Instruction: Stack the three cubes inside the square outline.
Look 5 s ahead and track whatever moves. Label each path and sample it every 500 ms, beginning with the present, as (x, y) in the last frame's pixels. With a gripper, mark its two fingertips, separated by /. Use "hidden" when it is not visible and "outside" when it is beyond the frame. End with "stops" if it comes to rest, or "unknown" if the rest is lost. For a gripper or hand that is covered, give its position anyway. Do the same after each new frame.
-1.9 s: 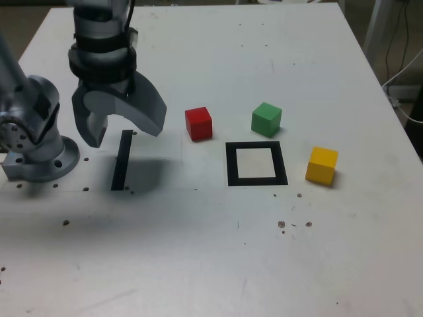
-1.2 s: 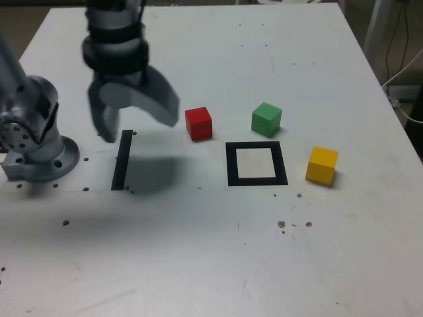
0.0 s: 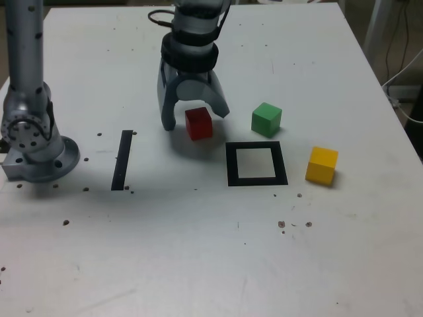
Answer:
red cube: (199, 124) (197, 124) (195, 124) (197, 124) (214, 146) (237, 154) (249, 147) (254, 152) (256, 156) stops
gripper: (215, 126)/(172, 123) (206, 130)/(176, 128) (197, 131)/(181, 130) (195, 128)/(185, 128) (220, 149)/(207, 148) (243, 161)/(230, 159) (251, 152)/(238, 151) (260, 158)/(243, 156) (286, 166)/(243, 159) (289, 154)/(232, 146) (343, 144)/(277, 136)

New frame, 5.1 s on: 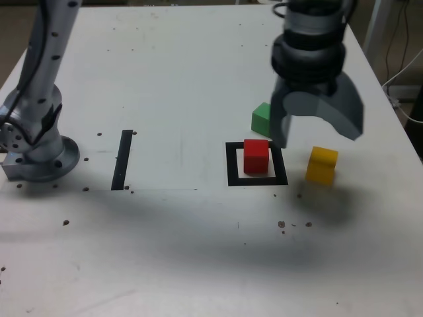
yellow cube: (322, 166) (322, 166) (322, 166) (317, 164) (294, 156) (270, 148) (257, 142) (258, 141) (259, 139) (258, 138) (257, 136)
gripper: (354, 148)/(288, 137) (343, 173)/(291, 152) (349, 174)/(307, 158) (336, 178)/(306, 167) (319, 172)/(305, 166) (285, 134)/(269, 130) (261, 153)/(247, 150) (259, 141)/(245, 139) (266, 147)/(250, 145) (301, 151)/(242, 141) (297, 122)/(236, 112)

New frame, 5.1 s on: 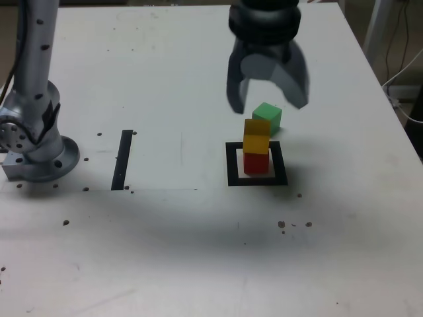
gripper: (306, 115)/(244, 105) (307, 108)/(251, 90) (284, 127)/(239, 105) (278, 131)/(250, 118) (268, 125)/(260, 121) (256, 91)/(252, 89) (305, 89)/(248, 72) (309, 110)/(255, 93) (307, 130)/(256, 111) (294, 134)/(256, 119) (279, 136)/(255, 127)

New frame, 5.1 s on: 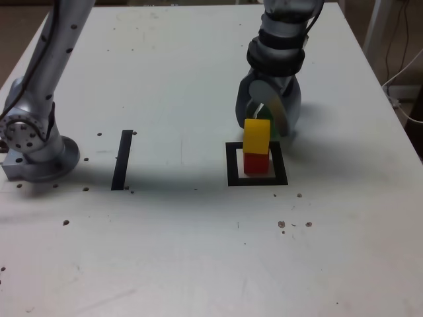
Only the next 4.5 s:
green cube: (269, 120) (265, 120) (258, 105) (251, 89) (251, 99) (251, 110) (252, 114) (253, 117) stops
gripper: (273, 134)/(255, 127) (270, 128)/(262, 125) (275, 106)/(266, 103) (255, 99)/(245, 97) (253, 110)/(243, 108) (252, 120)/(242, 118) (262, 128)/(249, 126) (302, 136)/(238, 123) (280, 103)/(213, 91) (209, 104)/(147, 89)

